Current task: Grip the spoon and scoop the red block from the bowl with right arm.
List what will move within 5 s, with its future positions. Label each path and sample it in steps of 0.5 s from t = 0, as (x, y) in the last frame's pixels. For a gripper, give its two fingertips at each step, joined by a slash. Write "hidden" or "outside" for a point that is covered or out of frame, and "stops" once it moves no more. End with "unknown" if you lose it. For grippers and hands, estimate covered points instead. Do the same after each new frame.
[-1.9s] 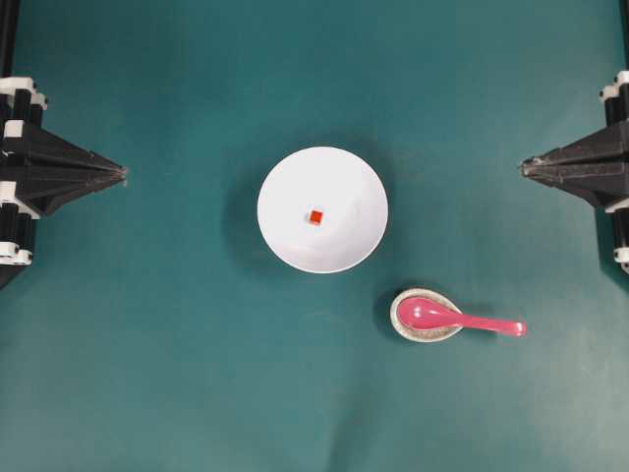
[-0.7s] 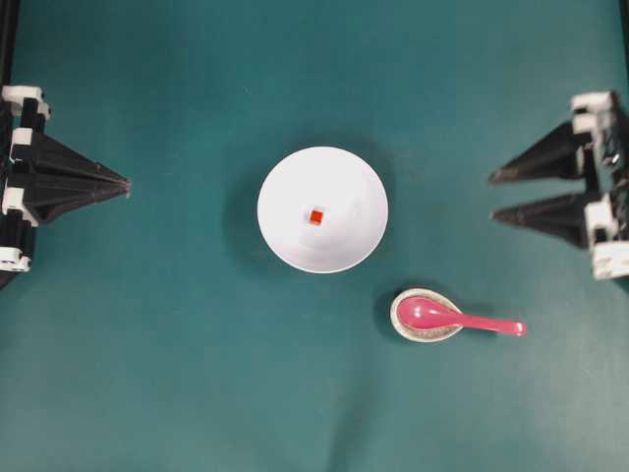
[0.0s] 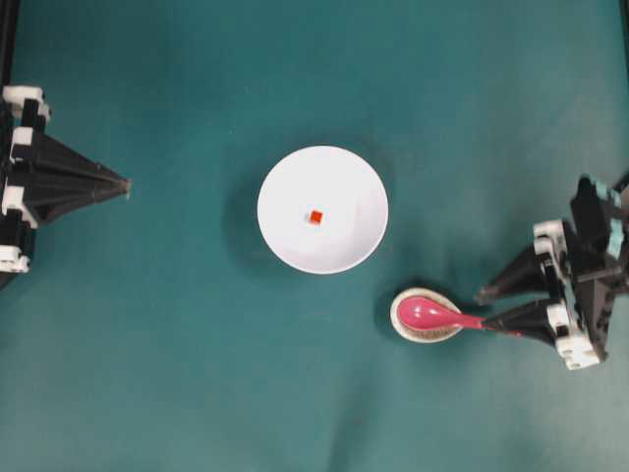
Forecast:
pink spoon: (456, 319) (456, 319) (456, 319) (456, 319) (455, 318) (451, 318) (443, 319) (435, 319) (391, 255) (354, 145) (337, 108)
robot's left gripper: (125, 177)/(123, 188) (126, 178)/(124, 188) (127, 179)/(125, 189) (129, 180)/(128, 190) (131, 183)/(130, 193) (132, 184)/(130, 193) stops
robot's right gripper: (489, 338)/(481, 287) (487, 342)/(487, 292) (481, 347)/(481, 297) (485, 351)/(485, 300) (487, 340)/(487, 288) (484, 338)/(483, 287) (484, 331)/(482, 297) (476, 342)/(472, 307) (436, 293)/(434, 253) (399, 155)/(403, 121) (366, 135)/(374, 107)

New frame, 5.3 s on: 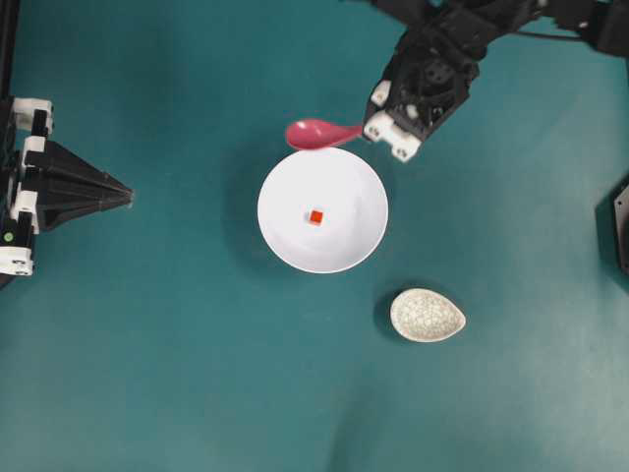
pink spoon: (331, 133) (357, 213) (358, 217) (356, 214) (352, 214) (338, 210) (324, 207) (324, 209) (345, 219) (353, 206) (351, 192)
red block: (316, 217) (316, 217) (316, 217) (316, 217) (313, 215) (302, 211) (291, 206) (293, 208) (312, 218) (321, 203) (322, 188)
robot's left gripper: (134, 190)/(132, 199) (134, 191)/(133, 200) (134, 191)/(133, 200) (134, 191)/(133, 201) (134, 192)/(133, 201) (134, 192)/(133, 201) (134, 192)/(133, 201) (134, 192)/(133, 201) (134, 192)/(133, 201) (129, 190)/(128, 199) (121, 189)/(119, 199)
robot's right gripper: (360, 146)/(375, 121) (378, 222)/(388, 190) (374, 226)/(384, 195) (373, 225)/(383, 194) (367, 225)/(377, 195) (350, 222)/(361, 192) (337, 219)/(348, 189) (341, 223)/(352, 193) (363, 240)/(374, 211) (382, 225)/(392, 195) (390, 203)/(398, 169)

